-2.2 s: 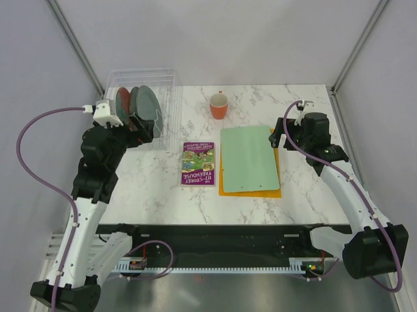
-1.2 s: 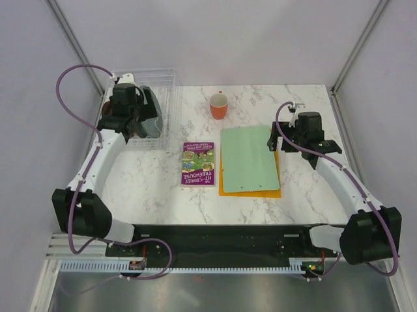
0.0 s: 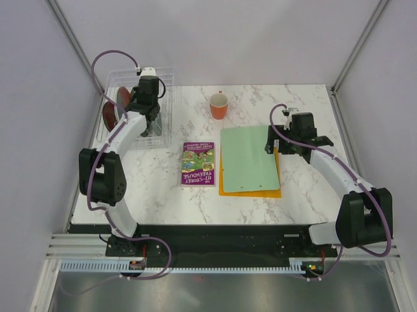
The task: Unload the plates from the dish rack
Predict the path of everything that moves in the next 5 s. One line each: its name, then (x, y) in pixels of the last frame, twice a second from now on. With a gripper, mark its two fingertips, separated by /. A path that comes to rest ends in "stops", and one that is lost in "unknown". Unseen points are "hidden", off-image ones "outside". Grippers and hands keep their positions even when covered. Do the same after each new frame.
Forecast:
grey-green plate: (149, 111) (148, 97) (179, 113) (204, 126) (226, 121) (258, 116) (289, 113) (296, 109) stops
robot's left gripper: (145, 102)/(145, 102) (139, 81)/(139, 81) (158, 100)/(158, 100) (189, 123)/(189, 123) (187, 121)/(195, 117) (151, 114)/(172, 109) (127, 115)/(151, 109) (128, 118)/(152, 112) (124, 119)/(148, 112) (121, 116)/(142, 110) (129, 108)/(129, 108)
robot's right gripper: (266, 148)/(286, 148) (265, 146)/(285, 146) (244, 126)/(257, 128) (226, 126)/(234, 130) (229, 128)/(229, 128) (295, 100)/(295, 100) (302, 116)/(302, 116) (308, 114)/(310, 118) (306, 110)/(316, 122) (310, 105)/(326, 116) (299, 112)/(316, 121)

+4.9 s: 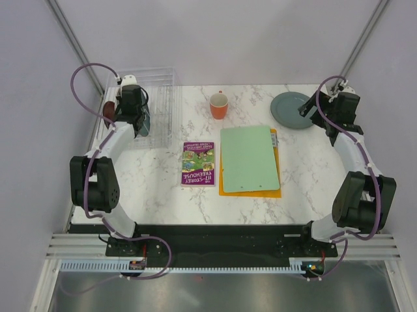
dark teal plate: (141, 111) (142, 110) (156, 96) (180, 102) (206, 124) (217, 122) (271, 103) (294, 99) (299, 106) (295, 108) (295, 109)
robot's left gripper: (130, 108)/(132, 108) (133, 105)/(133, 105) (138, 88)/(138, 88) (172, 112)/(172, 112) (187, 123)/(187, 123) (187, 127)/(189, 126) (148, 121)/(169, 116) (128, 125)/(151, 121) stops
robot's right gripper: (300, 109)/(317, 118) (298, 116)/(316, 125) (287, 118)/(304, 125) (250, 122)/(264, 125) (226, 128)/(238, 130) (225, 127)/(225, 127) (298, 101)/(298, 101) (308, 108)/(309, 108) (309, 108)/(312, 113) (301, 108)/(309, 121) (298, 112)/(313, 122)

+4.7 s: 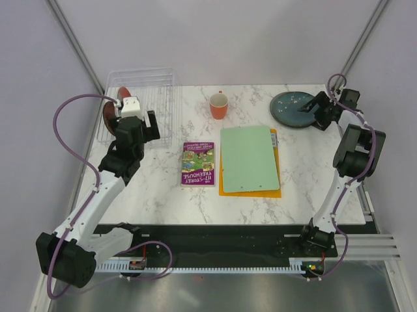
red plate with turquoise flower: (125, 109) (125, 109) hidden hidden hidden hidden (161, 92) (194, 119) (203, 126) (235, 115) (290, 95)
robot's left gripper: (128, 127)/(152, 123) (126, 123)/(151, 120) (107, 122)/(131, 117) (111, 111)/(128, 109) (120, 106)/(120, 106) (118, 93)/(119, 93) (148, 93)/(148, 93) (181, 126)/(181, 126) (186, 124)/(186, 124) (170, 121)/(183, 117) (140, 124)/(162, 123)
robot's right gripper: (298, 110)/(309, 123) (300, 112)/(317, 121) (296, 121)/(313, 129) (288, 112)/(308, 117) (287, 117)/(306, 123) (285, 119)/(304, 125) (257, 115)/(271, 119) (229, 117)/(239, 120) (217, 127)/(217, 127) (251, 117)/(252, 117) (302, 100)/(302, 101)

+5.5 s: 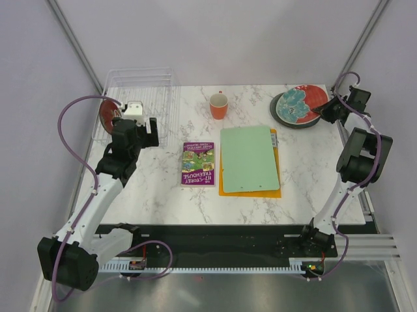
small dark red floral plate: (111, 118) (111, 118) (111, 118) (111, 118) hidden (111, 118) (111, 118) (111, 118) (113, 118) hidden (108, 93)
robot's left gripper: (131, 130)/(154, 130) (130, 130)/(154, 130) (131, 131)/(154, 131) (116, 117)/(141, 116) (93, 109)/(117, 105) (89, 111)/(111, 106) (92, 116)/(111, 111) (99, 115)/(114, 110) (105, 113)/(105, 113) (107, 112)/(107, 112) (96, 91)/(96, 91)
robot's right gripper: (313, 110)/(314, 111) (306, 111)/(306, 112) (304, 110)/(309, 119) (309, 106)/(321, 118) (303, 111)/(318, 121) (299, 117)/(316, 125) (302, 113)/(320, 121) (301, 112)/(320, 119) (300, 112)/(318, 119) (302, 109)/(321, 116) (303, 103)/(323, 110)

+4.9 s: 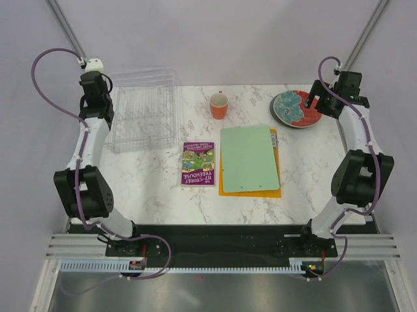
small dark red floral plate: hidden (152, 107) (193, 121) (199, 124) (201, 126) (216, 116) (270, 89) (298, 99) (300, 101) (299, 106) (299, 107)
robot's left gripper: (95, 93)/(95, 93) (138, 100)/(138, 100) (180, 121)/(180, 121) (190, 123)/(190, 123) (187, 126)/(187, 126) (182, 129)/(189, 126) (163, 135)/(176, 131) (153, 134)/(174, 133) (152, 134)/(173, 134) (151, 135)/(172, 135) (148, 138)/(171, 138)
robot's right gripper: (304, 105)/(323, 112) (265, 106)/(281, 108) (223, 124)/(235, 122) (208, 134)/(213, 133) (209, 127)/(213, 126) (215, 123)/(215, 123) (282, 90)/(282, 90) (307, 103)/(307, 103) (305, 108)/(305, 108) (300, 109)/(308, 117) (304, 110)/(320, 120)

